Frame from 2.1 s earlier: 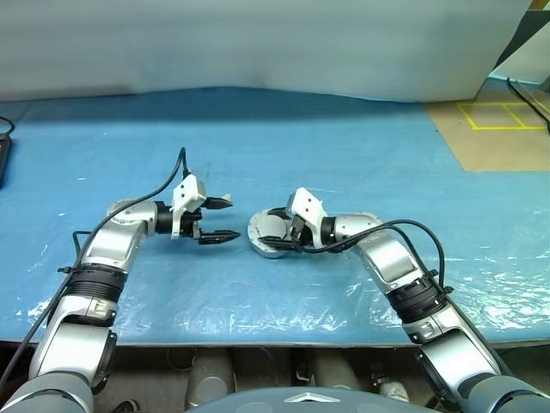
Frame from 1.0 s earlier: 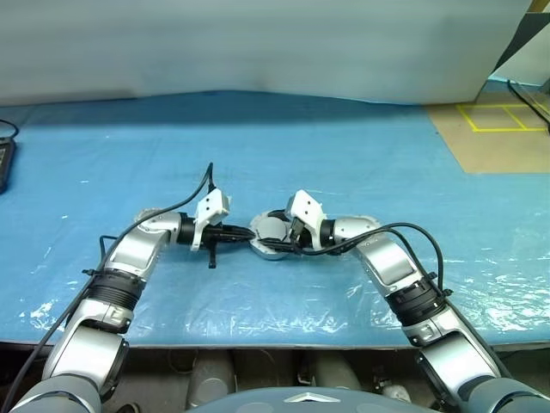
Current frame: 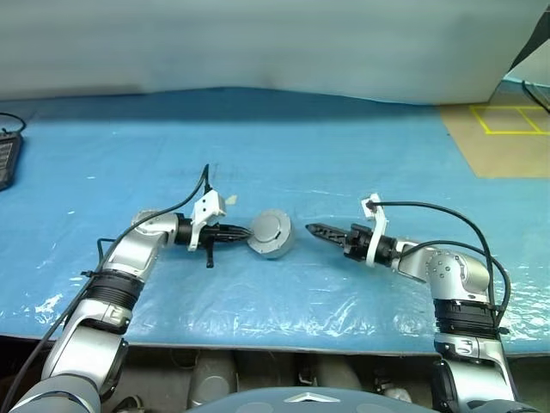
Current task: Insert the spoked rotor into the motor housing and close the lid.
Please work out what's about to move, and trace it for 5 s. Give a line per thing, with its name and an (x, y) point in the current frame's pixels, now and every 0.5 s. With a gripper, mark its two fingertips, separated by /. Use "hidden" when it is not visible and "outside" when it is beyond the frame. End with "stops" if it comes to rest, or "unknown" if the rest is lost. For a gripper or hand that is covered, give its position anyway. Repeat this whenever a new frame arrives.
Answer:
left gripper: (253, 234)/(251, 231) (248, 232)/(247, 229) (247, 232)/(246, 229) (247, 232)/(246, 229) (248, 237)/(246, 233) (248, 232)/(247, 228) (257, 224)/(253, 216) (253, 210)/(249, 203) (251, 212)/(247, 205) (252, 216)/(248, 209) (247, 217)/(244, 209)
right gripper: (305, 226)/(310, 230) (291, 225)/(294, 232) (288, 223)/(295, 233) (282, 228)/(288, 237) (279, 231)/(287, 240) (280, 230)/(287, 238) (280, 230)/(287, 238) (279, 229)/(287, 237) (282, 219)/(295, 218) (284, 207)/(307, 194) (271, 220)/(291, 199)

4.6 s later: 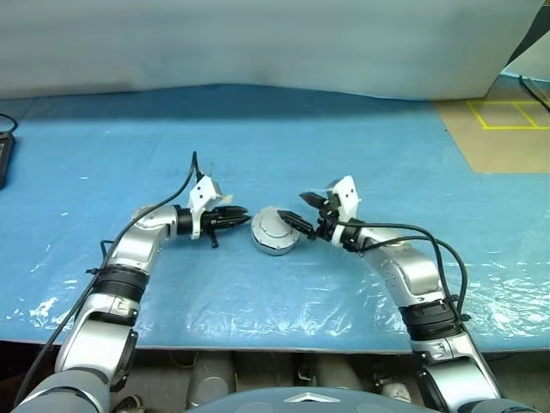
left gripper: (252, 217)/(248, 210) (246, 216)/(243, 209) (240, 216)/(237, 208) (238, 218)/(235, 210) (239, 218)/(236, 210) (244, 220)/(241, 213) (249, 225)/(247, 219) (254, 229)/(252, 225) stops
right gripper: (277, 211)/(299, 194) (269, 222)/(289, 200) (262, 233)/(280, 205) (259, 234)/(272, 208) (258, 233)/(270, 208) (262, 227)/(276, 203) (268, 216)/(285, 195) (275, 206)/(295, 187) (296, 214)/(301, 219) (288, 225)/(292, 230) (291, 226)/(296, 231)

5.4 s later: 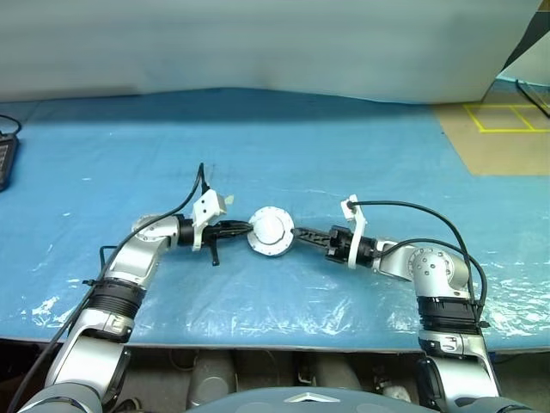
round silver lid: (271, 231) (269, 228) (271, 227) (267, 224) (278, 171) (274, 155) (264, 163) (253, 171) (233, 172) (190, 165) (168, 163)
round silver motor housing: (272, 234) (269, 233) (271, 232) (267, 229) (278, 177) (274, 161) (264, 168) (254, 175) (234, 176) (191, 170) (170, 169)
left gripper: (253, 228)/(252, 225) (252, 227)/(249, 224) (253, 227)/(251, 224) (252, 227)/(249, 224) (249, 193)/(247, 197) (253, 174)/(251, 182) (255, 169)/(252, 179) (257, 163)/(253, 175) (241, 159)/(237, 172) (195, 153)/(193, 166) (157, 147)/(158, 161)
right gripper: (290, 231)/(295, 236) (283, 235)/(288, 241) (276, 237)/(282, 244) (278, 233)/(284, 241) (287, 183)/(292, 194) (283, 167)/(288, 179) (275, 174)/(280, 186) (266, 181)/(271, 193) (267, 185)/(273, 195) (279, 186)/(283, 195) (284, 187)/(288, 194)

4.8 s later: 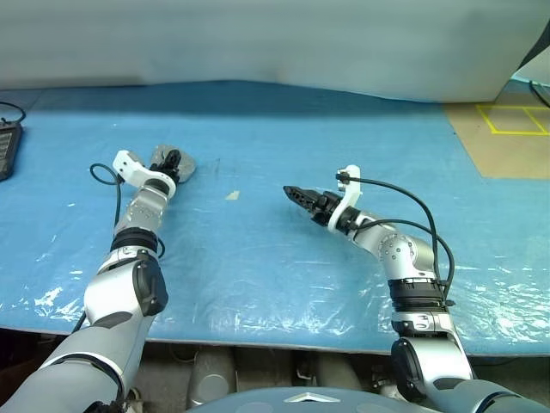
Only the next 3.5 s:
round silver lid: (173, 162) (162, 165) (157, 168) (154, 169) stops
round silver motor housing: (174, 167) (163, 172) (158, 174) stops
left gripper: (177, 151)/(175, 164) (128, 141)/(132, 155) (218, 192)/(206, 178) (257, 217)/(240, 191) (259, 221)/(243, 194) (260, 217)/(242, 189) stops
right gripper: (284, 187)/(288, 194) (284, 187)/(288, 194) (305, 189)/(319, 182) (309, 197)/(328, 180) (304, 204)/(323, 183) stops

